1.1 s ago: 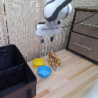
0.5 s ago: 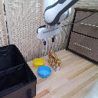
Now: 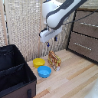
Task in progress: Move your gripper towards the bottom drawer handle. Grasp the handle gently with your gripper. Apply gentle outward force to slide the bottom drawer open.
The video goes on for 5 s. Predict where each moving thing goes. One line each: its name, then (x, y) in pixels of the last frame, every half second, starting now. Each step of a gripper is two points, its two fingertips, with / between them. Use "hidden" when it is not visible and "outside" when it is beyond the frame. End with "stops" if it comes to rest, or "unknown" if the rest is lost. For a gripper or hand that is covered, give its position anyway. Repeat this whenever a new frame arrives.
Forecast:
gripper: (56, 41)/(49, 45) (58, 41)/(52, 46) (61, 40)/(56, 47) (64, 40)/(60, 47) (71, 37)/(68, 45) (78, 35)/(74, 43) (79, 37)/(77, 45) (81, 41)/(78, 48) (83, 42)/(81, 49) (84, 43)/(82, 49) (84, 45)/(84, 47)

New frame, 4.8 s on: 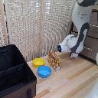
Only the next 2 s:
brown fabric drawer: (85, 46) (84, 47) (83, 48) (82, 49) (81, 50)
yellow and red snack box: (54, 61) (54, 61) (54, 61) (52, 61) (51, 62)
gripper: (85, 44)/(83, 49) (83, 46)/(83, 47) (79, 47)/(79, 48) (75, 49)/(74, 50) (71, 51)/(70, 52)

